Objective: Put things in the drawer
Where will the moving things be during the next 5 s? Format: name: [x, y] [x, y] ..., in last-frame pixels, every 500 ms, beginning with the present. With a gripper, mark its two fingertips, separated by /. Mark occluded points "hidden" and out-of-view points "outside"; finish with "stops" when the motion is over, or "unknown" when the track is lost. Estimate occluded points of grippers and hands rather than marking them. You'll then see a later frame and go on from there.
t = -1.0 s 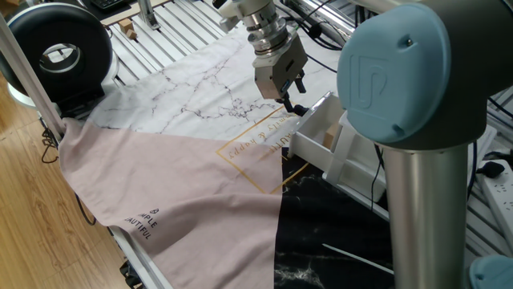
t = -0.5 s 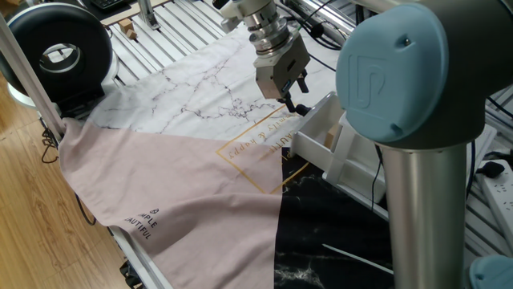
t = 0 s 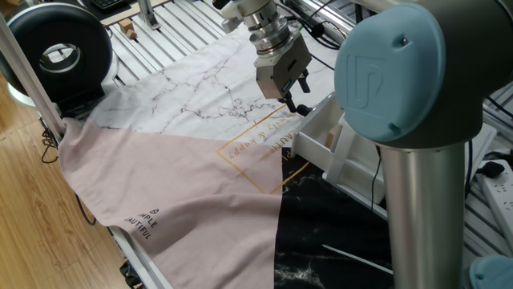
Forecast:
white plastic drawer with black knob: [329, 134] [330, 136] [330, 136] [330, 136] [331, 136] [333, 138] [339, 142] [348, 147] [354, 149] [358, 152] [362, 154]
gripper: [298, 109]/[311, 91] [300, 109]/[313, 92] [290, 108]/[304, 91] [291, 107]/[304, 90] [299, 108]/[312, 91] [306, 108]/[319, 91] [312, 110]/[325, 93] [320, 114]/[332, 97] [326, 119]/[338, 102] [332, 122]/[343, 105] [338, 124]/[348, 107]

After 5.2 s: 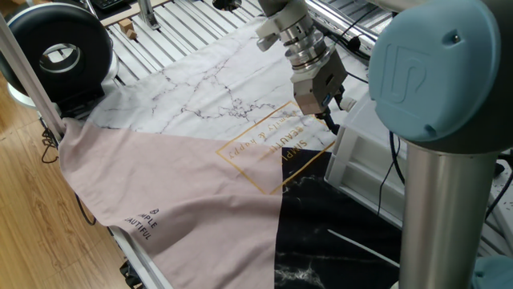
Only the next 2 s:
gripper: [339, 125]/[350, 108] [336, 126]/[346, 109] [322, 122]/[332, 105] [294, 111]/[305, 94] [243, 91]/[255, 80]

